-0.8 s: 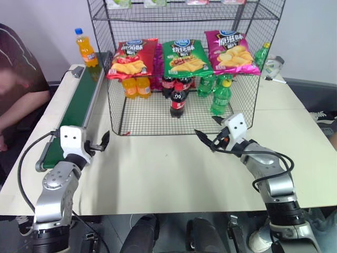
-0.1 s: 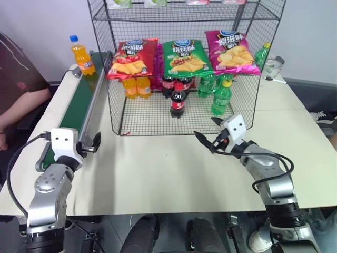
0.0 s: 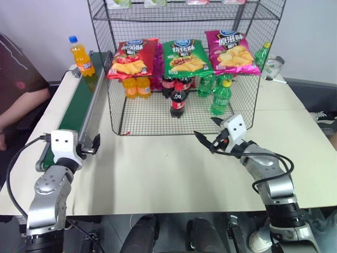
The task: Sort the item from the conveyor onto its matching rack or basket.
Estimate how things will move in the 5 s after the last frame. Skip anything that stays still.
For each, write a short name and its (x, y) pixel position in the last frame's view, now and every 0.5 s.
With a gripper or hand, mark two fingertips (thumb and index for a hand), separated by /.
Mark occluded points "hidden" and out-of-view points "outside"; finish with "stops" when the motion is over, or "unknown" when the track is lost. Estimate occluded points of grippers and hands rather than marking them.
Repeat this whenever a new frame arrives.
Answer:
orange soda bottle with blue cap: (82, 59) (79, 65) (76, 72) (72, 79) (68, 86) (64, 94) (59, 102) (53, 113) (47, 124) (47, 128) (92, 113)
left gripper: (68, 133)/(100, 134) (54, 133)/(86, 132) (50, 134)/(82, 133) (45, 135)/(77, 134) (40, 134)/(73, 133) (35, 131)/(69, 130) (32, 129)/(66, 128) (28, 128)/(63, 126) (23, 125)/(58, 122) (29, 124)/(56, 119) (78, 110)/(101, 106)
right gripper: (193, 131)/(211, 118) (191, 132)/(208, 119) (187, 135)/(203, 121) (183, 138)/(199, 123) (182, 140)/(196, 125) (181, 141)/(196, 125) (181, 142)/(196, 126) (181, 142)/(195, 126) (179, 144)/(194, 128) (179, 144)/(193, 129) (183, 141)/(197, 125)
human hand: (6, 147)/(1, 150) (7, 147)/(2, 150) (8, 147)/(2, 150) (8, 147)/(2, 151) (8, 146)/(3, 150) outside outside outside outside (13, 167)/(4, 173) (10, 168)/(3, 174)

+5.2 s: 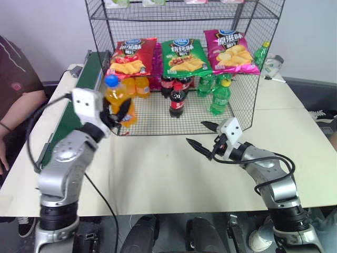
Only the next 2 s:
orange soda bottle with blue cap: (121, 103) (130, 106) (139, 109) stops
left gripper: (107, 100)/(131, 98) (119, 103)/(138, 101) (130, 105)/(146, 105) (128, 106)/(149, 106) (122, 103)/(144, 105)

